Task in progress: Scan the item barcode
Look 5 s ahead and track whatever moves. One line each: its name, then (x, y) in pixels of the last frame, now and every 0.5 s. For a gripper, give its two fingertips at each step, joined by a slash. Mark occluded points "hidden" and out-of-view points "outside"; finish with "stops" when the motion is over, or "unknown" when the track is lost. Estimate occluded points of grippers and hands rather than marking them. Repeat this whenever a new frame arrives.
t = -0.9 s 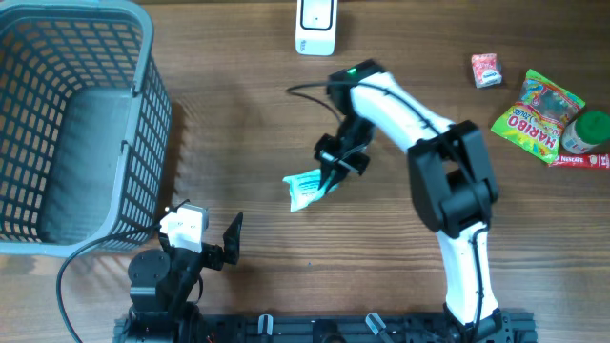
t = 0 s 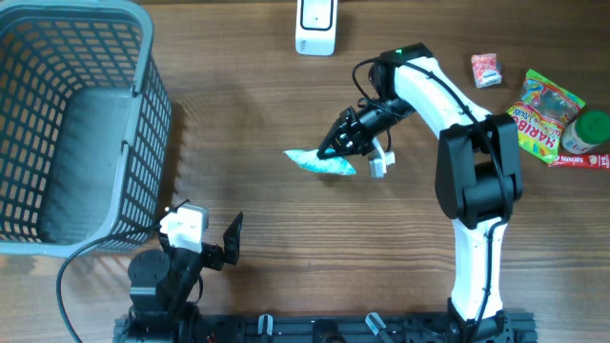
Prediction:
light teal packet: (320, 162) (306, 92) (294, 32) (289, 10) (290, 1) (414, 59) (488, 117) stops
robot's right gripper: (319, 154)/(319, 155) (330, 132)/(330, 133) (306, 26)/(307, 27) (294, 23)/(294, 24) (301, 8)/(301, 10) (444, 66)/(445, 68) (518, 106)/(548, 140) (546, 67)/(595, 104) (568, 174)/outside (474, 190)/(555, 170) (450, 169)/(506, 163)

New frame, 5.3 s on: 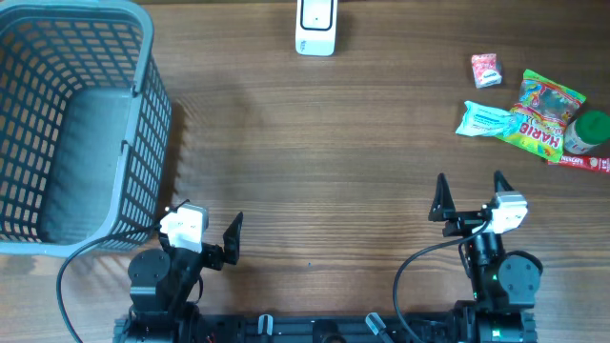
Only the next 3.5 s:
robot's left gripper: (190, 200)/(239, 214) (190, 200)/(239, 214) (190, 200)/(239, 214) (174, 178)/(228, 190) (168, 177)/(221, 184) stops

